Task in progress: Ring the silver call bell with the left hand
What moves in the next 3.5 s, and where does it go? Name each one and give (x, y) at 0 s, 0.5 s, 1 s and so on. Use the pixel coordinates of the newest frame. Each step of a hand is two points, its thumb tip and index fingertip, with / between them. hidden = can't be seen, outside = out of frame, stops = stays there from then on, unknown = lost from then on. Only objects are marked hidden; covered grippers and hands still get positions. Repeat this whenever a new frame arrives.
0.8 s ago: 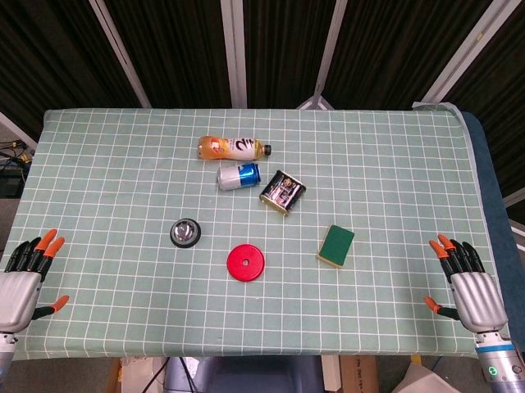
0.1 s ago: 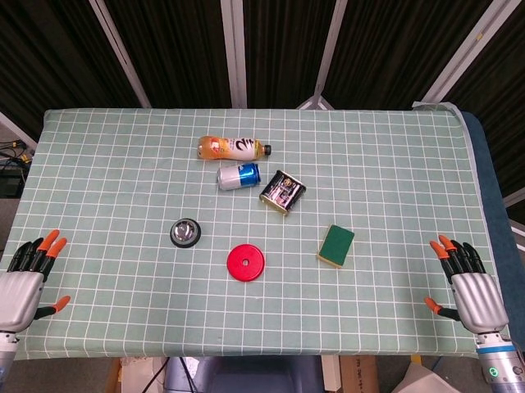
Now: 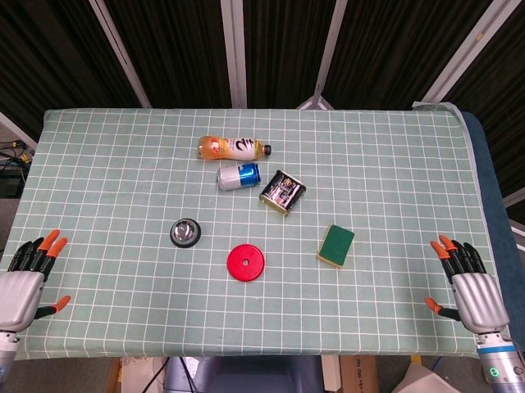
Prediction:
left robot hand: (69, 297)/(66, 239) (87, 286)/(90, 230) (131, 266)/(143, 223) (161, 256)/(178, 221) (166, 258)/(184, 223) (165, 256)/(182, 215) (136, 265)/(143, 212) (88, 285)/(84, 227)

